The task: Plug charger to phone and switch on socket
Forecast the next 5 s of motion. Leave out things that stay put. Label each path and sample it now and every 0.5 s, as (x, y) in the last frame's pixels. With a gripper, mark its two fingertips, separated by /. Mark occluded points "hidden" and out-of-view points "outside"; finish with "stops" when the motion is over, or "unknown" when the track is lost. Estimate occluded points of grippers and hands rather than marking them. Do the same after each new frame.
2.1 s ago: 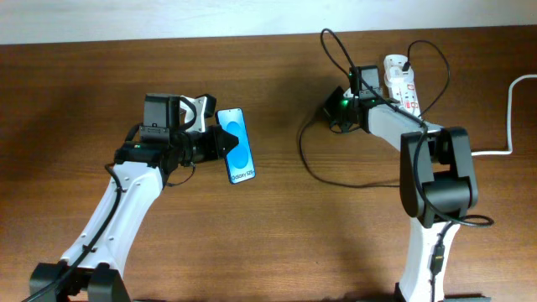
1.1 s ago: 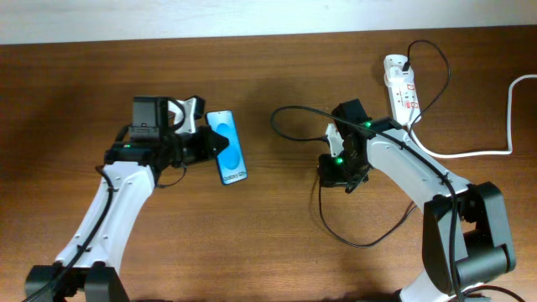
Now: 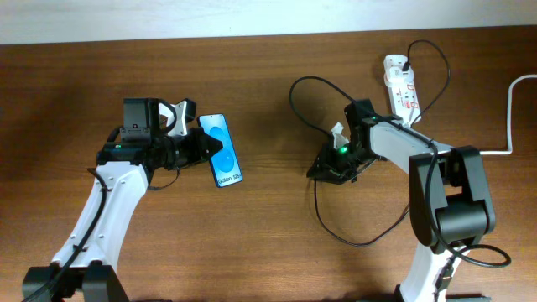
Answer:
blue-screen Galaxy phone: (220, 151) (228, 142) (236, 115) (258, 102) (268, 101) stops
black charger cable: (390, 160) (390, 164) (385, 166) (379, 164) (374, 161) (370, 159) stops
robot's left gripper: (220, 146)/(221, 145) (222, 145)/(223, 144) (239, 121)/(239, 121) (267, 96)/(268, 96) stops
robot's right gripper: (308, 177)/(316, 181) (308, 189)/(308, 189) (314, 195)/(314, 195) (305, 184)/(305, 184) (302, 168)/(302, 168) (286, 175)/(286, 175) (294, 165)/(294, 165) (293, 163)/(293, 163) (287, 166)/(287, 165) stops

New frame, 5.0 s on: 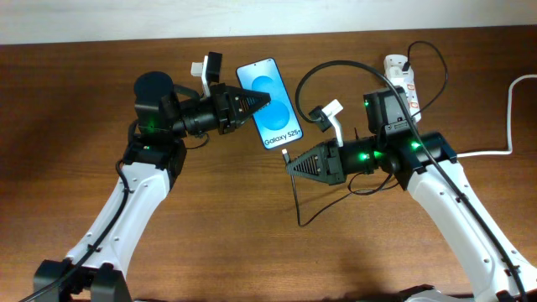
blue-screen Galaxy phone: (269, 104) (271, 103) (272, 103) (273, 103) (273, 104) (273, 104) (271, 102) (270, 98) (267, 96) stops
robot's right gripper: (288, 170)/(288, 170) (292, 166)/(292, 166) (292, 164)/(292, 164) (292, 164)/(292, 164) (292, 164)/(292, 164) (293, 162)/(293, 162) (290, 155)/(291, 155) (288, 149)/(289, 149) (285, 142)/(285, 142) (283, 134)/(283, 134) (284, 139)/(284, 139)

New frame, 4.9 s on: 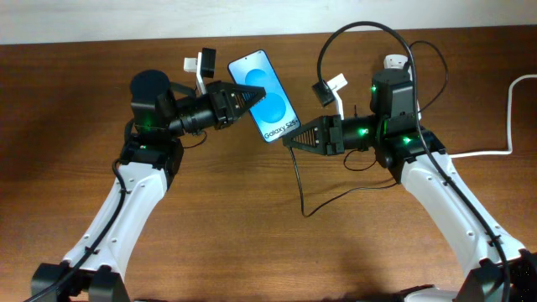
blue-screen Galaxy phone: (263, 96) (266, 103) (264, 110) (248, 109) (239, 109) (250, 127) (257, 139) (256, 151) (251, 161) (248, 160) (246, 159)
black charger cable: (369, 154) (368, 156) (362, 157) (353, 154) (345, 159) (347, 163) (346, 166) (344, 168) (343, 169) (340, 169) (338, 169)
robot's left gripper: (266, 95)/(266, 95) (274, 104)/(275, 104) (260, 109)/(260, 109) (246, 107)/(246, 108) (237, 101)/(237, 101) (249, 125)/(249, 125) (258, 133)/(258, 132) (256, 146)/(256, 145) (250, 158)/(251, 157) (246, 157)/(251, 153) (241, 159)/(247, 154)
robot's right gripper: (284, 139)/(284, 139) (282, 134)/(284, 133) (292, 131)/(292, 130) (300, 139)/(313, 140) (306, 144)/(322, 147) (328, 143)/(345, 147) (338, 153)/(357, 154) stops

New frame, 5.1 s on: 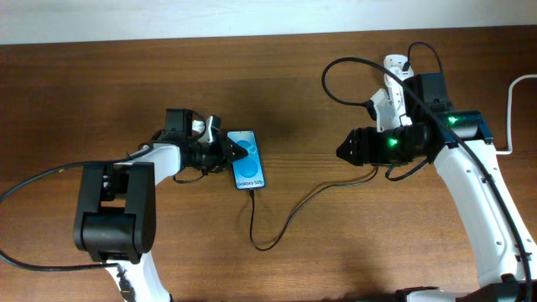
robot's left gripper: (241, 159)/(247, 154) (237, 155)/(245, 150) (236, 155)/(241, 151) (234, 155)/(246, 147) (229, 158)/(244, 148) (226, 159)/(241, 149) (221, 160)/(242, 146) (174, 184)/(210, 167) (108, 280)/(157, 263) outside/(159, 288) outside/(159, 288)
robot's right gripper: (339, 153)/(360, 155) (339, 153)/(360, 155) (339, 154)/(360, 155) (338, 153)/(360, 155) (338, 153)/(360, 155) (338, 153)/(360, 155) (338, 153)/(360, 155) (339, 153)/(362, 154) (346, 166)/(367, 168) (354, 186)/(393, 191) (435, 128)/(460, 166)

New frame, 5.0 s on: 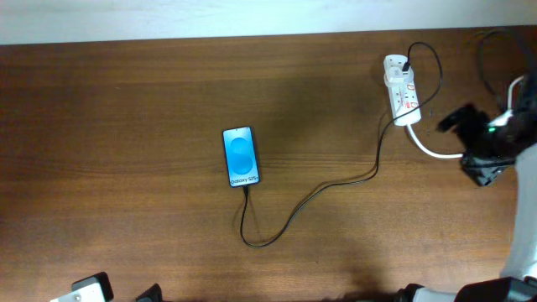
robot's right gripper: (435, 128)/(460, 166) (448, 96)/(448, 97) (441, 92)/(441, 92) (416, 82)/(416, 83) (413, 80)/(413, 80) (411, 83)/(411, 84) (410, 85)/(409, 85) (404, 87)/(404, 88) (435, 93)/(435, 93) (482, 79)/(482, 79) (494, 131)/(495, 131)

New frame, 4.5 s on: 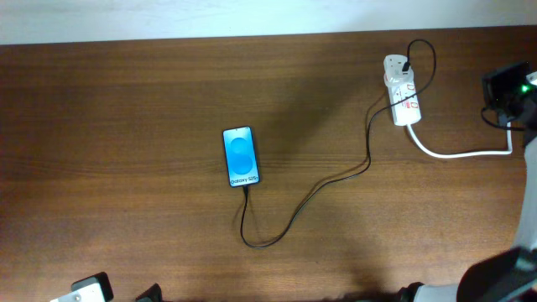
robot's left gripper: outside/(159, 289) outside/(159, 288) outside/(159, 288) outside/(159, 288) outside/(159, 288) outside/(159, 288) outside/(159, 288) outside/(159, 288) (105, 280)/(154, 260) (123, 205)/(166, 194) (129, 195)/(175, 190)
robot's right gripper: (482, 79)/(482, 79) (494, 131)/(495, 131) (430, 212)/(467, 245) (411, 245)/(463, 260) (382, 278)/(443, 267) (363, 199)/(406, 177) (367, 182)/(405, 178) (372, 182)/(410, 182) stops

